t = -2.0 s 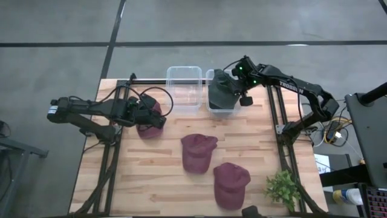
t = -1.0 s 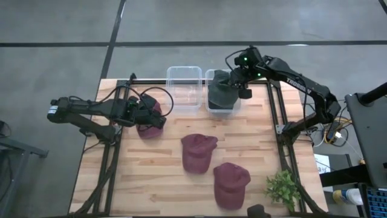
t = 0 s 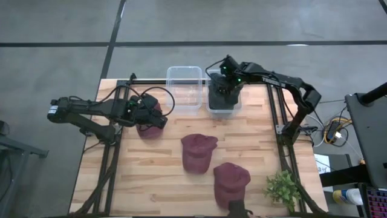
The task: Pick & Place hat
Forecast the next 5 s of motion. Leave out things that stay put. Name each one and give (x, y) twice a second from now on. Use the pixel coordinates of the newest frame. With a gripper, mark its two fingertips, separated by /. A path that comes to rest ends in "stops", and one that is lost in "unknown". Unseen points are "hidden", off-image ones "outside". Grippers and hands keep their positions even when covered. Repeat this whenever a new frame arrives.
robot's left gripper: (155, 106)/(162, 110) (155, 105)/(162, 109) (156, 105)/(163, 109) (157, 105)/(164, 109) (157, 105)/(164, 109) (157, 105)/(164, 109) (157, 105)/(164, 109) (158, 105)/(164, 109) (158, 104)/(164, 110) (157, 101)/(163, 107) (153, 95)/(160, 100)
robot's right gripper: (220, 92)/(219, 90) (220, 97)/(219, 96) (222, 91)/(222, 89) (239, 89)/(239, 87) (236, 90)/(236, 89) (231, 96)/(231, 94) (232, 92)/(232, 90) (242, 86)/(242, 83) (249, 96)/(250, 94) (253, 103)/(253, 101) (251, 103)/(251, 101)

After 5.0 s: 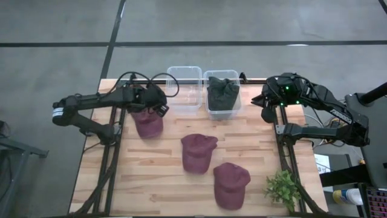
maroon cap: (148, 119) (148, 119) (148, 119) (148, 119) (148, 119) (149, 120) (148, 120) (148, 119) (143, 116) (150, 103) (170, 83)
robot's left gripper: (153, 95)/(160, 100) (146, 100)/(152, 105) (138, 109)/(145, 113) (148, 114)/(152, 119) (149, 117)/(153, 122) (147, 121)/(152, 126) (148, 121)/(152, 125) (149, 121)/(152, 124) (148, 120)/(148, 120) (144, 104)/(144, 104) (162, 74)/(162, 74)

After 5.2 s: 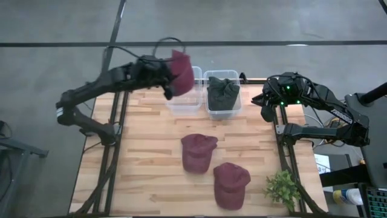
maroon cap: (178, 74) (187, 81) (182, 85) (181, 90) (181, 92) (181, 91) (181, 90) (184, 95) stops
robot's left gripper: (176, 75)/(176, 75) (188, 82)/(188, 82) (182, 88)/(182, 88) (182, 93)/(182, 93) (184, 98)/(184, 99) (183, 98)/(184, 98) (182, 93)/(185, 98) (183, 85)/(187, 90) (184, 79)/(188, 85) (187, 116)/(187, 124) (187, 141)/(186, 149)

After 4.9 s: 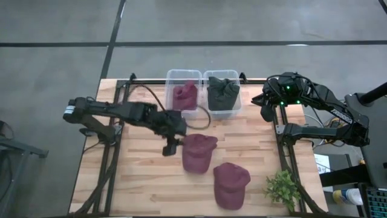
maroon cap: (198, 153) (198, 153) (198, 152) (198, 152) (198, 152) (197, 153) (197, 154) (200, 143) (194, 117) (183, 84) (182, 73)
robot's left gripper: (186, 137)/(185, 144) (199, 147)/(200, 154) (205, 147)/(207, 154) (205, 143)/(208, 149) (203, 145)/(206, 151) (200, 148)/(204, 153) (202, 152)/(202, 152) (206, 143)/(206, 143) (192, 110)/(192, 110) (181, 76)/(181, 76) (186, 68)/(186, 68)

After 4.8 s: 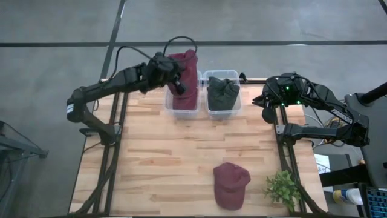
maroon cap: (182, 73) (183, 74) (182, 82) (182, 88) (181, 92) stops
robot's left gripper: (183, 69)/(183, 69) (187, 70)/(187, 70) (186, 78)/(186, 78) (186, 88)/(186, 88) (185, 93)/(185, 93) (186, 89)/(186, 90) (187, 87)/(188, 88) (186, 85)/(190, 87) (168, 77)/(172, 79) (154, 91)/(159, 93) (163, 104)/(167, 108)
robot's right gripper: (252, 103)/(252, 101) (252, 103)/(252, 101) (252, 104)/(252, 102) (252, 104)/(252, 102) (252, 104)/(252, 102) (252, 104)/(252, 102) (252, 104)/(252, 102) (252, 104)/(252, 102) (251, 105)/(252, 103) (251, 125)/(251, 124) (250, 152)/(248, 150)

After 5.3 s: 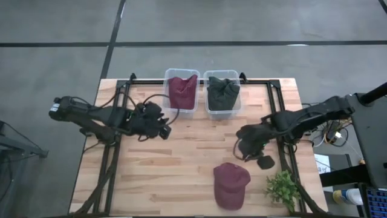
maroon cap: (230, 185) (230, 185) (230, 185) (230, 185) (230, 185) (230, 185) (230, 185) (229, 184) (227, 179) (222, 170) (218, 163)
robot's left gripper: (165, 114)/(169, 118) (164, 120)/(168, 124) (160, 121)/(164, 125) (160, 121)/(164, 126) (159, 121)/(163, 125) (158, 120)/(162, 125) (158, 120)/(162, 125) (158, 120)/(162, 125) (158, 120)/(162, 125) (167, 122)/(170, 127) (179, 124)/(181, 130)
robot's right gripper: (245, 162)/(244, 160) (245, 174)/(244, 173) (236, 177)/(235, 175) (234, 177)/(233, 175) (233, 177)/(231, 171) (243, 190)/(239, 182) (243, 190)/(238, 182) (242, 190)/(239, 184) (240, 184)/(240, 184) (236, 177)/(236, 176) (227, 158)/(227, 158)

